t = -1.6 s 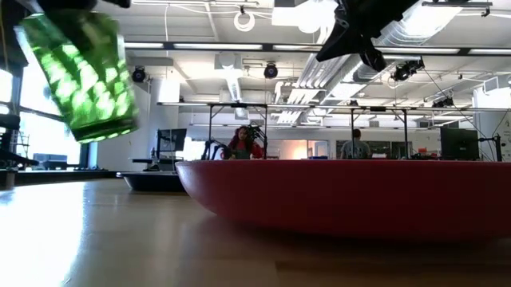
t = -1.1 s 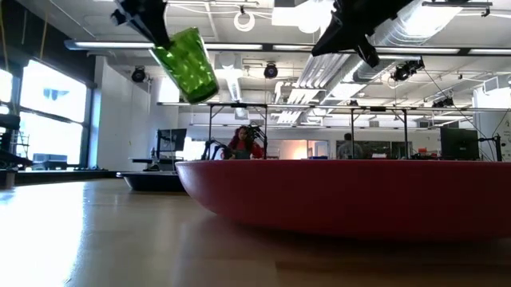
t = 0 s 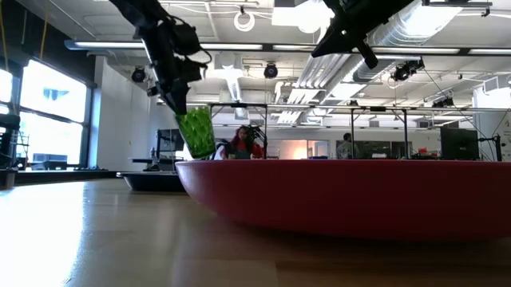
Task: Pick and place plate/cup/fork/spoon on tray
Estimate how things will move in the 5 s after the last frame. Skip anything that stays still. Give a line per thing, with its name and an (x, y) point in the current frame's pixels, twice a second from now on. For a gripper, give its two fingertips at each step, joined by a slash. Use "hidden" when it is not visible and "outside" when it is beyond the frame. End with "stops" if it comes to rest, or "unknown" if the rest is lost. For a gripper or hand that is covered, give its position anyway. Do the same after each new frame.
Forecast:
green textured cup: (196, 133) (194, 135) (191, 139) (187, 149) (188, 154) stops
robot's left gripper: (185, 118)/(185, 118) (181, 135)/(181, 135) (181, 120)/(181, 120) (180, 132)/(180, 132) (180, 136)/(181, 136) (181, 136)/(184, 136) (186, 113)/(190, 112) (182, 95)/(185, 92) (188, 70)/(191, 65) (195, 48)/(199, 41) (180, 49)/(184, 43)
robot's right gripper: (312, 56)/(312, 56) (314, 59)/(314, 59) (314, 59)/(314, 59) (315, 60)/(315, 60) (315, 61)/(315, 61) (315, 61)/(315, 61) (315, 61)/(315, 61) (346, 85)/(346, 85) (415, 97)/(416, 97) (483, 96)/(483, 96) outside

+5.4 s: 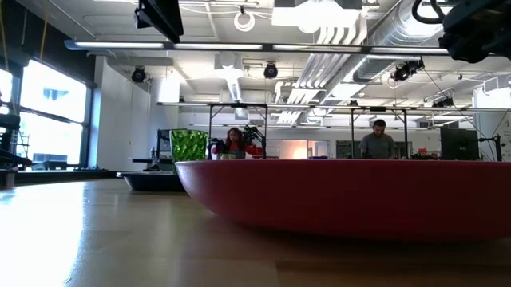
pink plastic utensil: hidden hidden hidden hidden (495, 170) (414, 117) (356, 108) hidden hidden hidden hidden
robot's left gripper: (179, 43)/(182, 37) (179, 42)/(181, 36) (179, 42)/(181, 36) (180, 43)/(182, 38) (181, 44)/(182, 39) (183, 56)/(184, 53) (181, 67)/(183, 65) (177, 72)/(180, 70) stops
robot's right gripper: outside outside (484, 190)/outside (492, 203)/(505, 203) (480, 180)/(483, 180) (399, 119)/(401, 120) (349, 103)/(351, 103) (326, 134)/(328, 134) (322, 171)/(324, 171) (328, 173)/(330, 173) (328, 180)/(330, 180)

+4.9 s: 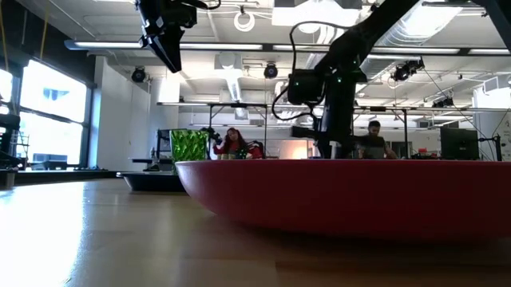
robot's left gripper: (176, 73)/(180, 71) (176, 73)/(180, 71) (176, 72)/(179, 71) (176, 73)/(179, 71) (176, 73)/(179, 71) (176, 72)/(179, 71) (175, 73)/(178, 71) (173, 62)/(175, 57) (169, 43)/(171, 35) (194, 55)/(201, 48) (204, 88)/(213, 82)
robot's right gripper: (328, 178)/(330, 179) (328, 180)/(332, 180) (327, 179)/(332, 180) (327, 179)/(332, 180) (325, 179)/(333, 180) (322, 178)/(335, 180) (311, 144)/(323, 148) (319, 106)/(332, 115) (362, 116)/(369, 124) (372, 130)/(374, 135) (366, 104)/(369, 110)

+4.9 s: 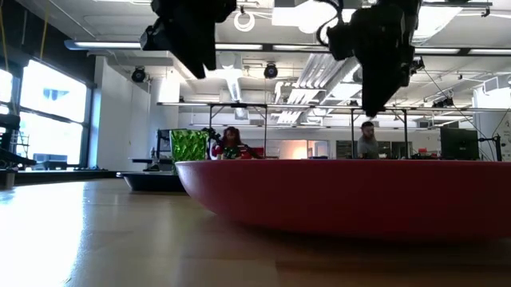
red plate: (369, 199) (369, 199) (369, 199) (369, 199) (367, 200) (367, 188) (369, 140) (331, 143) (292, 147) (272, 144) (266, 128)
robot's left gripper: (203, 79)/(212, 72) (218, 116)/(229, 109) (234, 148)/(252, 140) (226, 177)/(245, 174) (231, 186)/(239, 185) (237, 181)/(237, 181) (251, 125)/(251, 125) (229, 124)/(229, 124) (220, 130)/(221, 130) (214, 132)/(215, 132) (208, 115)/(209, 115)
robot's right gripper: (367, 114)/(371, 120) (365, 81)/(369, 88) (366, 82)/(370, 88) (368, 82)/(372, 88) (368, 83)/(372, 89) (369, 83)/(372, 89) (369, 83)/(372, 89) (366, 83)/(370, 89) (364, 84)/(368, 89) (364, 89)/(365, 94) (363, 93)/(362, 96)

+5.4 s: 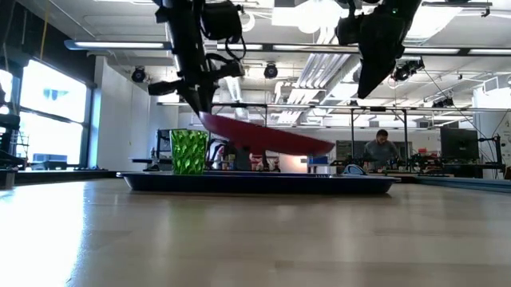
red plate: (265, 138) (260, 154) (259, 161) (259, 164) (261, 169) (263, 173) stops
robot's left gripper: (207, 122)/(207, 122) (199, 146)/(199, 146) (202, 148)/(202, 148) (203, 153)/(203, 153) (201, 155)/(202, 154) (203, 142)/(205, 141) (207, 79)/(209, 78) (203, 7)/(203, 5) (163, 8)/(163, 7) (129, 44)/(129, 44) (122, 34)/(121, 34)
robot's right gripper: (360, 95)/(361, 98) (360, 95)/(361, 98) (359, 95)/(361, 99) (359, 95)/(362, 99) (359, 95)/(362, 99) (359, 94)/(362, 98) (331, 74)/(337, 83) outside/(289, 6) outside outside outside

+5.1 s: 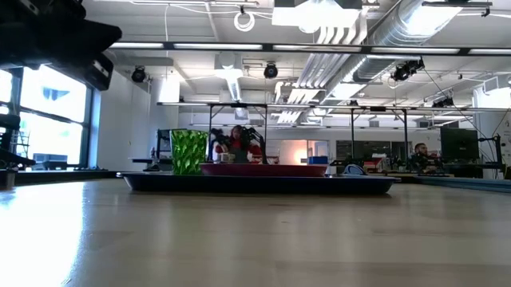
robot's right gripper: outside (381, 8)/(378, 19) (399, 37)/(395, 48) (400, 61)/(395, 73) (397, 78)/(393, 88) stops

